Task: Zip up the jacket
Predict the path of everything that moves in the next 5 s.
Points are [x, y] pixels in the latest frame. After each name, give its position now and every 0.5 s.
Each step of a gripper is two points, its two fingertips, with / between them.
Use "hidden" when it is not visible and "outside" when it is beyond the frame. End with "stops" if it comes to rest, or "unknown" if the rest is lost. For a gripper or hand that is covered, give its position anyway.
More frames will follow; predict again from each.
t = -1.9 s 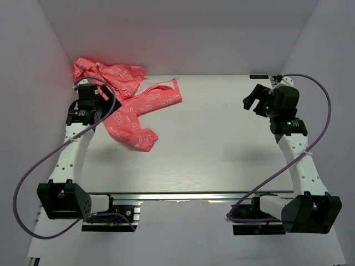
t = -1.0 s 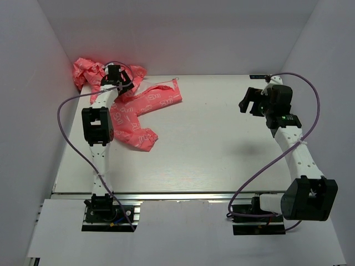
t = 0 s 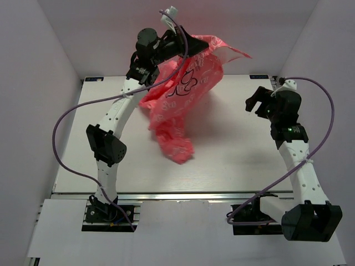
pink hooded jacket: [183, 91] [199, 125] [193, 132] [190, 136] [189, 137] [188, 137] [188, 137] [177, 145] [173, 147] [162, 152] [150, 157]
robot's left gripper: [206, 43]/[206, 43] [153, 123]/[153, 123] [136, 139]/[153, 136] [164, 98]/[180, 98] [174, 99]/[189, 99] [180, 111]/[194, 113] [189, 115]/[193, 116] [162, 121]/[162, 121] [146, 120]/[146, 120] [144, 119]/[144, 119] [124, 125]/[124, 125]
robot's right gripper: [247, 101]/[264, 105] [250, 106]/[267, 112] [224, 117]/[240, 121] [214, 108]/[229, 108] [204, 141]/[205, 140] [200, 157]/[213, 153] [206, 140]/[222, 137] [196, 114]/[210, 110] [182, 124]/[185, 110] [171, 129]/[171, 129] [175, 174]/[175, 174]

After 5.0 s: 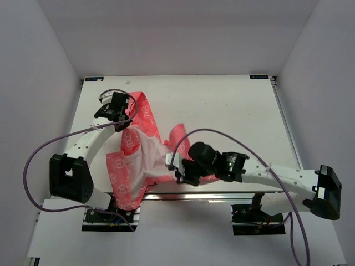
pink hooded jacket: [149, 157] [152, 165] [151, 166] [150, 167] [150, 168] [150, 147] [147, 153] [145, 156] [144, 156] [147, 146] [170, 91]
robot's left gripper: [123, 125]/[123, 125] [114, 133]/[114, 133] [113, 139]/[113, 139] [114, 146]/[114, 146] [114, 145]/[114, 145] [122, 111]/[122, 111] [122, 103]/[122, 103] [122, 157]/[122, 157] [122, 159]/[122, 159] [119, 142]/[119, 142] [124, 75]/[124, 75]
robot's right gripper: [177, 181]/[177, 181] [184, 198]/[188, 179] [144, 117]/[158, 107] [137, 139]/[148, 131] [139, 139]/[139, 139] [184, 73]/[184, 73] [187, 78]/[194, 75] [151, 127]/[161, 118] [142, 127]/[153, 120] [150, 114]/[150, 114] [202, 47]/[202, 47]

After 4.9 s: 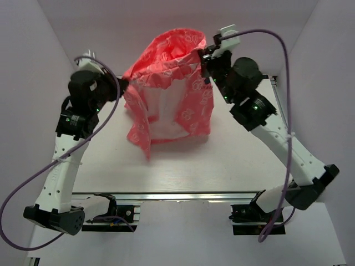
pink hooded jacket: [169, 90] [177, 101] [189, 128] [184, 130] [183, 131] [182, 120] [179, 113] [179, 112] [178, 112] [178, 112] [181, 116]
robot's left gripper: [125, 81]/[125, 81] [101, 46]/[101, 46] [135, 60]/[135, 60] [144, 92]/[159, 87] [151, 135]/[166, 130] [157, 141]/[171, 137] [149, 123]/[164, 118] [139, 139]/[154, 135] [142, 131]/[154, 129] [151, 121]/[151, 121] [169, 124]/[169, 124]
robot's right gripper: [199, 49]/[199, 49] [243, 20]/[243, 20] [216, 44]/[216, 44] [196, 93]/[211, 92] [202, 142]/[217, 142] [197, 142]/[212, 143] [201, 120]/[216, 121] [205, 132]/[221, 133] [205, 134]/[220, 133] [205, 135]/[221, 133] [210, 133]/[226, 133]

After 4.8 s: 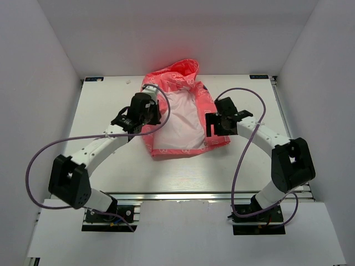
pink hooded jacket: [180, 113] [184, 122] [184, 122] [183, 118] [182, 110] stops
robot's left gripper: [160, 116]/[160, 116] [171, 163]/[177, 167] [172, 159]/[186, 166] [173, 145]/[184, 143] [167, 118]/[179, 116] [150, 126]/[164, 124] [154, 133]/[165, 130] [162, 132]/[164, 132] [161, 128]/[162, 128] [153, 114]/[154, 114] [183, 114]/[184, 114]
robot's right gripper: [208, 135]/[224, 134] [212, 137]/[228, 137] [212, 138]/[228, 136] [207, 139]/[222, 138] [195, 134]/[209, 133] [201, 133]/[216, 132] [202, 132]/[217, 131] [204, 134]/[219, 133] [204, 133]/[219, 132] [210, 135]/[212, 135] [209, 136]/[209, 136]

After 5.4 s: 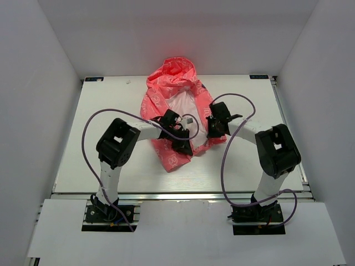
pink hooded jacket: [180, 113] [181, 112] [176, 111] [172, 111] [173, 112] stops
robot's left gripper: [192, 154]/[193, 154] [184, 149]/[184, 149] [176, 144]/[176, 144] [173, 143]/[174, 143] [161, 146]/[169, 145] [158, 146]/[169, 145] [164, 149]/[170, 149] [168, 149]/[168, 149] [169, 141]/[169, 141] [176, 137]/[176, 137] [178, 136]/[178, 136]
robot's right gripper: [209, 136]/[209, 136] [223, 130]/[223, 130] [224, 132]/[224, 132] [198, 155]/[198, 155] [196, 158]/[202, 156] [198, 158]/[204, 156] [196, 160]/[202, 158] [198, 160]/[198, 160] [192, 152]/[192, 152] [185, 138]/[185, 138] [183, 137]/[183, 137]

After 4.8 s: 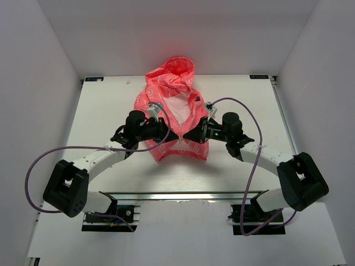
robot's left gripper: [178, 137]/[178, 137] [178, 137]/[178, 137] [179, 137]/[179, 137] [180, 137]/[180, 137] [180, 137]/[180, 137] [180, 138]/[180, 138] [180, 139]/[180, 139] [180, 139]/[180, 139] [181, 140]/[181, 140] [181, 143]/[181, 143] [182, 146]/[182, 146]

